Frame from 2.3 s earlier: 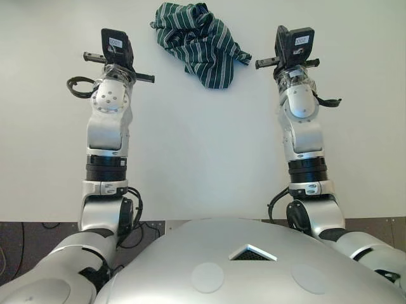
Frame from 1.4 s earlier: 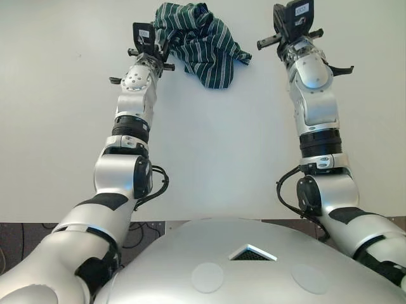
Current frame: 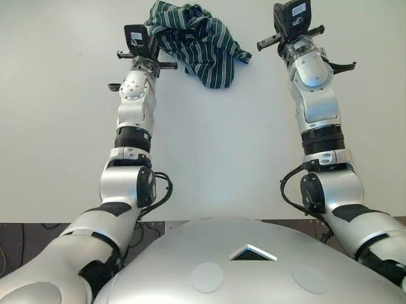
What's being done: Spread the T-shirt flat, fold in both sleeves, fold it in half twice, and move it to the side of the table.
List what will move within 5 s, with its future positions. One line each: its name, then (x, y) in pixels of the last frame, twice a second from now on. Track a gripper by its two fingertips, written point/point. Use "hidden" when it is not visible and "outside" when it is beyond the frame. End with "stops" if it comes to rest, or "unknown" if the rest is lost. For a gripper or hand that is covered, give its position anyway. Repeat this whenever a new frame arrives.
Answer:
green striped T-shirt: (199, 42) (212, 58) (226, 73) (231, 79) (230, 79) (230, 79) (219, 68) (201, 43) (200, 59) (199, 75) (199, 75)
left gripper: (148, 30)/(152, 32) (184, 38)/(188, 41) (219, 45)/(223, 50) (213, 66)/(220, 75) (187, 76)/(197, 87) (184, 65)/(193, 72) (169, 8)/(173, 11) outside outside (141, 64)/(154, 75) (151, 83)/(160, 87)
right gripper: (276, 4)/(281, 4) (277, 6)/(282, 6) (279, 8)/(284, 8) (283, 7)/(288, 7) (286, 6)/(291, 6) (286, 8)/(291, 8) (287, 8)/(292, 8) (291, 1)/(296, 1) stops

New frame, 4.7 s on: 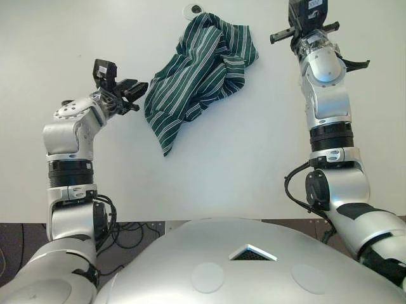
green striped T-shirt: (199, 75) (199, 75) (199, 75) (196, 73) (182, 51) (197, 93) (200, 102) stops
left gripper: (138, 80)/(148, 84) (153, 84)/(160, 87) (158, 86)/(162, 89) (151, 63)/(155, 67) outside (244, 120)/(246, 125) (236, 126)/(237, 130) (237, 132)/(239, 136) (244, 133)/(245, 137) (247, 130)/(248, 134) (242, 128)/(243, 132)
right gripper: (291, 0)/(296, 0) (290, 0)/(295, 0) (287, 1)/(292, 1) (287, 1)/(292, 1) (285, 2)/(291, 2) (240, 5)/(247, 0) (184, 63)/(186, 54) (172, 84)/(183, 88) (172, 100)/(188, 109) (181, 103)/(187, 107) (173, 91)/(186, 101)

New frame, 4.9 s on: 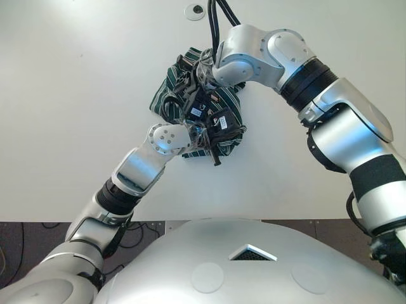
green striped T-shirt: (200, 102) (200, 102) (200, 102) (200, 92) (199, 50) (191, 26) (196, 10) (178, 16) (187, 63) (201, 102) (202, 115)
left gripper: (242, 127)/(243, 131) (243, 133)/(244, 137) (240, 130)/(242, 134) (230, 120)/(231, 124) outside outside outside outside (169, 132)/(169, 137) (158, 132)/(160, 137) (143, 133)/(147, 137)
right gripper: (174, 89)/(186, 99) (171, 98)/(185, 107) (179, 93)/(183, 96) (187, 68)/(190, 72) outside outside outside outside (274, 143)/(275, 139) (276, 121)/(277, 115) (277, 106)/(279, 99)

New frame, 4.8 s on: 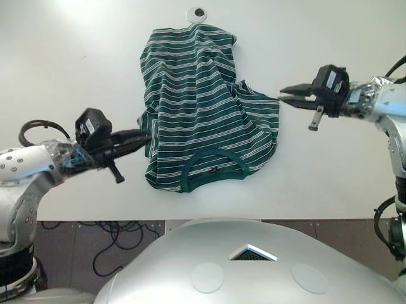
green striped T-shirt: (202, 113) (202, 117) (201, 122) (204, 123) (224, 110) (236, 102) (236, 101) (238, 100) (241, 100) stops
left gripper: (147, 132)/(152, 137) (137, 133)/(141, 137) (128, 134)/(130, 137) (119, 131)/(121, 133) (117, 109)/(120, 112) (127, 105)/(131, 108) (143, 118)/(148, 121) (161, 110)/(163, 113) (197, 123)/(200, 126) (201, 126)/(206, 132) (199, 118)/(204, 124)
right gripper: (278, 98)/(280, 91) (276, 117)/(278, 111) (275, 137)/(276, 131) (275, 142)/(277, 137) (284, 90)/(287, 83) (293, 39)/(299, 34) (300, 12)/(308, 11) (292, 27)/(300, 26) (283, 52)/(292, 50) (310, 95)/(321, 90) (316, 122)/(322, 118)

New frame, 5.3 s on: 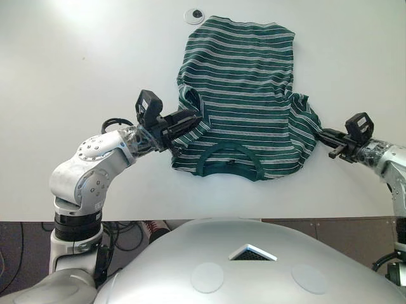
green striped T-shirt: (241, 100) (237, 100) (233, 99) (233, 99) (233, 104) (232, 116) (233, 110) (238, 79) (230, 73) (216, 68) (217, 72)
left gripper: (198, 112)/(202, 118) (197, 113)/(202, 119) (190, 103)/(195, 111) (155, 114)/(165, 133) (173, 137)/(176, 154) (177, 160)/(177, 164) (185, 123)/(185, 129) (186, 34)/(187, 39) (178, 28)/(180, 35) (162, 24)/(165, 29) (166, 29)/(171, 31)
right gripper: (315, 135)/(318, 132) (289, 122)/(292, 117) (255, 143)/(260, 133) (282, 142)/(288, 122) (284, 166)/(284, 151) (274, 181)/(274, 175) (280, 146)/(280, 139) (298, 56)/(301, 51) (289, 55)/(291, 50) (267, 66)/(269, 62) (243, 99)/(244, 95)

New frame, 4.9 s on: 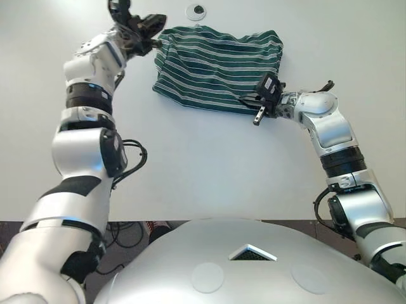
green striped T-shirt: (218, 69) (214, 84) (211, 89) (210, 88) (212, 89) (215, 86) (218, 79) (221, 72) (217, 69) stops
left gripper: (161, 16)/(167, 18) (186, 83)/(189, 86) (186, 85)/(187, 89) (152, 87)/(156, 96) (163, 112)/(164, 124) (180, 108)/(178, 120) (180, 78)/(179, 87) (180, 48)/(181, 54) (183, 31)/(186, 36) (166, 28)/(170, 32) (137, 39)/(142, 41)
right gripper: (239, 101)/(240, 97) (256, 90)/(258, 86) (244, 94)/(246, 89) (247, 130)/(249, 118) (244, 141)/(243, 129) (238, 124)/(234, 115) (249, 89)/(248, 81) (259, 53)/(261, 47) (236, 43)/(239, 37) (222, 50)/(226, 46) (224, 71)/(226, 67)

